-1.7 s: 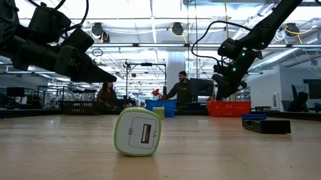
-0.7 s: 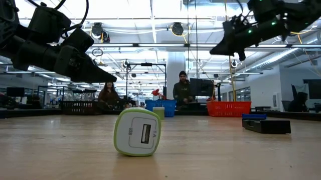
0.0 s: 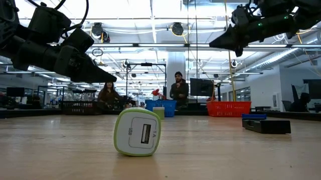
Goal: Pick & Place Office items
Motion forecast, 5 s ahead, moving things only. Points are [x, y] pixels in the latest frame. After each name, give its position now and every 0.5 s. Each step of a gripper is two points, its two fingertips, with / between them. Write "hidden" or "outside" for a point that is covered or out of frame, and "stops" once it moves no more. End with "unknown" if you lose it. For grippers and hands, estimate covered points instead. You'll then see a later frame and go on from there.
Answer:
black digital clock: [266, 126] [266, 126] [266, 126] [266, 126] [266, 126] [266, 126] [273, 120] [261, 120] [221, 90] [196, 101] [176, 110]
robot's left gripper: [117, 79]/[116, 78] [117, 79]/[116, 78] [122, 72]/[122, 71] [134, 65]/[134, 65] [121, 59]/[120, 58] [115, 66]/[114, 65] stops
robot's right gripper: [209, 43]/[209, 43] [214, 47]/[214, 47] [225, 40]/[225, 40] [225, 52]/[225, 52] [228, 66]/[227, 66] [277, 115]/[249, 110] [283, 134]/[243, 124] [267, 131]/[250, 127] [221, 93]/[218, 93] [185, 103]/[186, 105] [172, 111]/[173, 113]

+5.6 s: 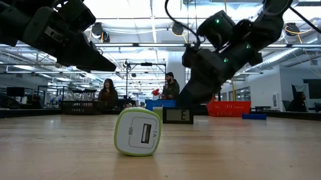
black digital clock: [178, 116] [178, 116] [178, 116] [177, 105] [177, 94] [174, 64] [159, 74] [159, 92] [156, 100] hidden hidden
robot's left gripper: [115, 67]/[114, 66] [120, 65]/[120, 64] [154, 83]/[157, 81] [167, 100]/[172, 103] [170, 115]/[171, 118] [167, 69]/[169, 67] [149, 77]/[151, 76] [155, 96]/[158, 96] [156, 101]/[159, 100] [153, 100]/[160, 98] [149, 94]/[150, 94]
robot's right gripper: [174, 105]/[176, 110] [201, 82]/[199, 83] [197, 77]/[197, 77] [208, 68]/[208, 68] [214, 58]/[214, 58] [213, 55]/[213, 55] stops

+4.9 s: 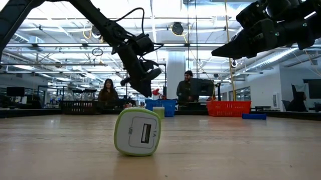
robot's left gripper: [149, 97]/[152, 96] [149, 80]/[149, 80] [131, 73]/[131, 73] [130, 68]/[130, 67] [132, 57]/[131, 56] [123, 61]/[122, 60] [75, 46]/[71, 42] [14, 32]/outside outside outside outside
robot's right gripper: [211, 53]/[211, 53] [212, 54]/[212, 54] [210, 47]/[210, 47] [210, 47]/[210, 47] [206, 40]/[206, 40] [200, 45]/[200, 45] [200, 45]/[200, 45] [200, 47]/[200, 47] stops

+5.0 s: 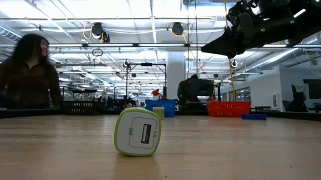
flat teal box: hidden hidden hidden hidden [174, 113] [174, 116] [175, 118] [175, 118] [175, 118] [172, 110] [160, 78]
robot's left gripper: outside outside outside [97, 77]/[90, 77] [166, 110]/[166, 112] [166, 105]/[165, 110] [136, 82]/[135, 81] [115, 80]/[115, 79] [115, 83]/[114, 82] stops
robot's right gripper: [201, 49]/[201, 49] [201, 50]/[201, 50] [200, 46]/[200, 46] [201, 49]/[201, 49] [201, 52]/[201, 52] [203, 58]/[203, 58] [198, 70]/[199, 71] [178, 101]/[179, 100] [176, 121]/[175, 118] [172, 111]/[174, 111] [161, 83]/[167, 84]

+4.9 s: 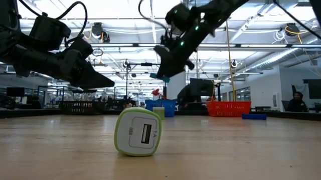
small pale green box: [159, 113] [159, 113] [159, 113] [159, 113] [159, 113] [159, 113] [159, 113] [161, 113] [174, 111] [186, 109] [192, 103]
robot's right gripper: [158, 78]/[164, 79] [163, 96]/[168, 97] [162, 100]/[169, 101] [159, 84]/[166, 86] [150, 78]/[151, 78] [152, 94]/[158, 95] [150, 108]/[157, 108] [153, 116]/[158, 115] [159, 112]/[164, 112] [187, 120]/[191, 118] [187, 114]/[191, 113]

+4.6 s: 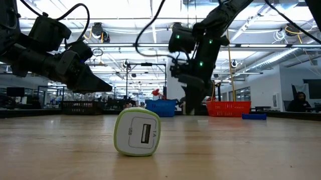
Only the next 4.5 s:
small pale green box: [189, 109] [193, 102] [197, 95] [206, 91] [219, 95] hidden hidden hidden hidden hidden
robot's left gripper: [112, 88]/[112, 88] [112, 88]/[112, 88] [112, 88]/[112, 88] [112, 89]/[112, 88] [112, 89]/[112, 88] [112, 89]/[112, 89] [109, 95]/[109, 95] [113, 90]/[113, 90] [120, 76]/[120, 76] [119, 76]/[119, 76]
robot's right gripper: [187, 116]/[190, 115] [189, 115]/[192, 114] [189, 115]/[191, 115] [206, 77]/[210, 77] [216, 96]/[222, 96] [218, 102]/[225, 102] [224, 84]/[227, 84] [253, 70]/[253, 70] [284, 35]/[284, 35] outside/[303, 10]

